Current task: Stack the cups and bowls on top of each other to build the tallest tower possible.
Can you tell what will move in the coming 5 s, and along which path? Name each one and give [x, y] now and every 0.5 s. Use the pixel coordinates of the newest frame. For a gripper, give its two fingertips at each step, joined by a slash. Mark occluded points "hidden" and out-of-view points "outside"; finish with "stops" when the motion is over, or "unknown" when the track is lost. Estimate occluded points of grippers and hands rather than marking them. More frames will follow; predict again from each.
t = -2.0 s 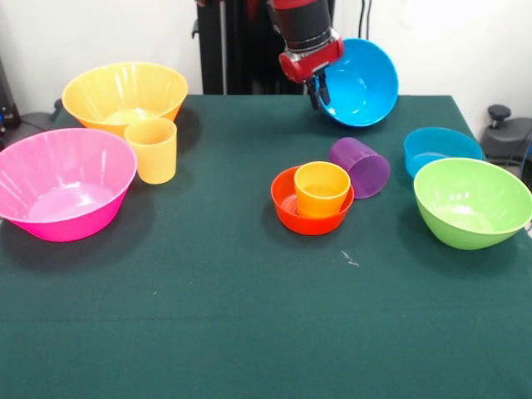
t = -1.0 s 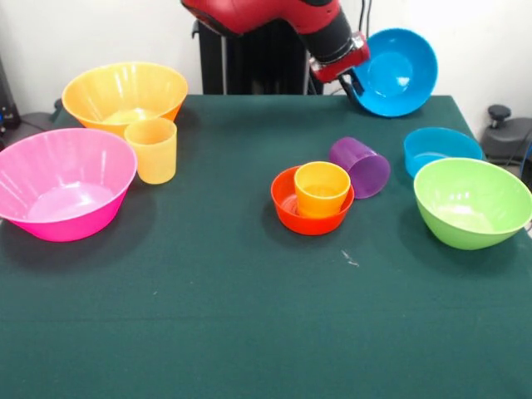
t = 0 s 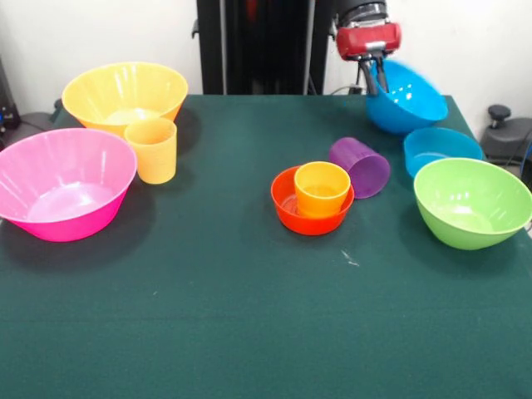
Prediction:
large blue bowl: [405, 98] [381, 104] [382, 104] [381, 104] [383, 101] [385, 100] [389, 100] stops
gripper: [385, 91]/[385, 91] [369, 99]/[345, 96] [353, 109]/[330, 105] [350, 112]/[328, 109] [355, 116]/[335, 118] [331, 116]/[311, 121] [348, 119]/[328, 126] [346, 113]/[324, 121] [318, 87]/[295, 94] [371, 85]/[350, 94] [404, 71]/[382, 81]

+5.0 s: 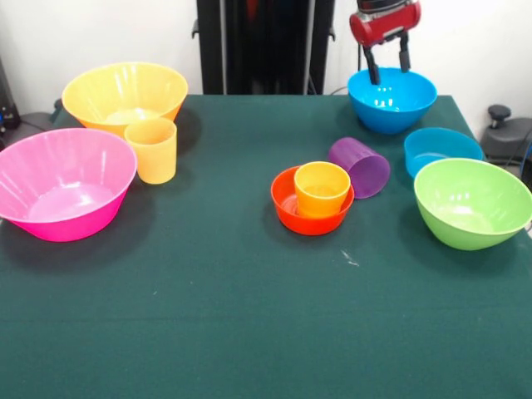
large blue bowl: [391, 100] [391, 100] [391, 100] [391, 100] [390, 98] [387, 96] [382, 96] stops
gripper: [404, 71]/[382, 81] [400, 76]/[379, 85] [384, 76]/[363, 85] [380, 77]/[359, 85] [377, 77]/[356, 86] [373, 80]/[352, 89] [370, 82]/[349, 90] [369, 83]/[346, 92] [372, 80]/[349, 89] [371, 78]/[348, 87] [373, 93]/[352, 103]

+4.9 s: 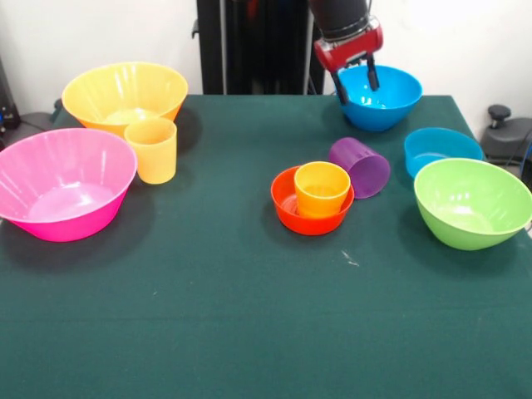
large blue bowl: [378, 97] [378, 97] [378, 97] [384, 93] [396, 99] [404, 105] [404, 105] [403, 99] [398, 89] [397, 81] [393, 76]
gripper: [373, 90]/[352, 101] [372, 101]/[351, 112] [370, 114]/[350, 124] [374, 121]/[355, 131] [370, 123]/[370, 123] [372, 124]/[372, 124] [371, 123]/[371, 123] [370, 116]/[370, 116] [363, 103]/[363, 103] [361, 95]/[361, 95] [357, 90]/[357, 90]

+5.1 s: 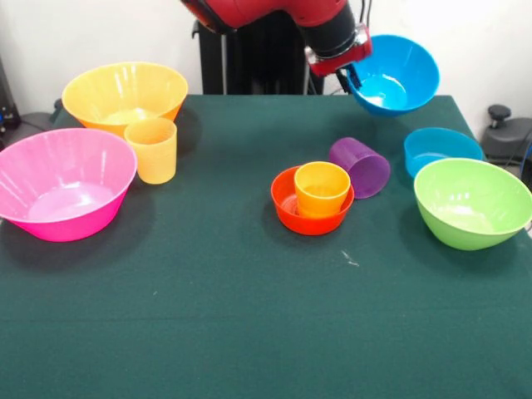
large blue bowl: [392, 75] [377, 67] [356, 55] [341, 44] [370, 73] [392, 75] [363, 77] [348, 75] [355, 82] [357, 97] [356, 114]
purple cup: [359, 167] [359, 167] [359, 167] [359, 167] [359, 167] [359, 167] [359, 167] [359, 167] [359, 167] [359, 167] [366, 182]
gripper: [354, 89]/[354, 89] [345, 80]/[345, 80] [326, 67]/[326, 67] [311, 59]/[311, 59] [342, 88]/[342, 88] [365, 85]/[365, 85] [331, 88]/[331, 88] [310, 85]/[310, 85] [319, 92]/[319, 92] [318, 109]/[318, 109] [314, 131]/[314, 131]

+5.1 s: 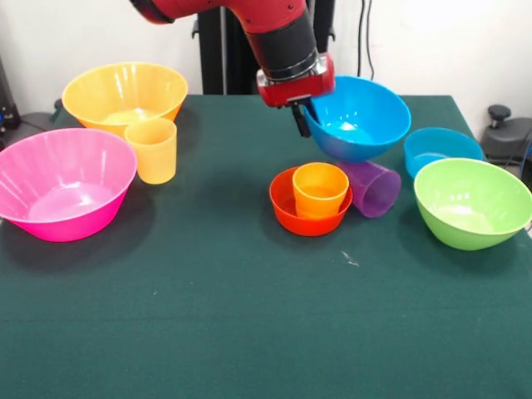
large blue bowl: [356, 118] [379, 120] [401, 106] [426, 102] [425, 105] [422, 107] [403, 107] [329, 116] [289, 120] [330, 109] [392, 93]
gripper: [314, 135]/[314, 135] [333, 135]/[333, 135] [348, 119]/[348, 119] [374, 114]/[374, 114] [367, 119]/[367, 119] [364, 120]/[364, 120] [347, 118]/[347, 118] [271, 129]/[271, 129] [237, 132]/[237, 132] [290, 124]/[290, 124] [355, 110]/[355, 110]

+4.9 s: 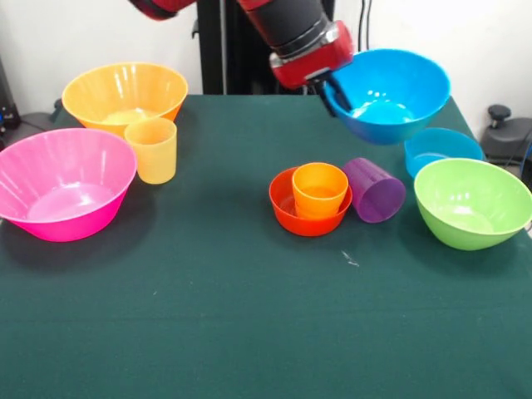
large blue bowl: [387, 96] [411, 82] [416, 73] [419, 71] [386, 86] [355, 94] [360, 95] [387, 92] [399, 99] [407, 98] [415, 96]
gripper: [343, 114]/[343, 114] [369, 102]/[369, 102] [372, 93]/[372, 93] [372, 89]/[372, 89] [342, 101]/[342, 101] [305, 111]/[305, 111] [307, 111]/[307, 111] [335, 109]/[335, 109] [348, 116]/[348, 116] [356, 116]/[356, 116] [367, 113]/[367, 113]

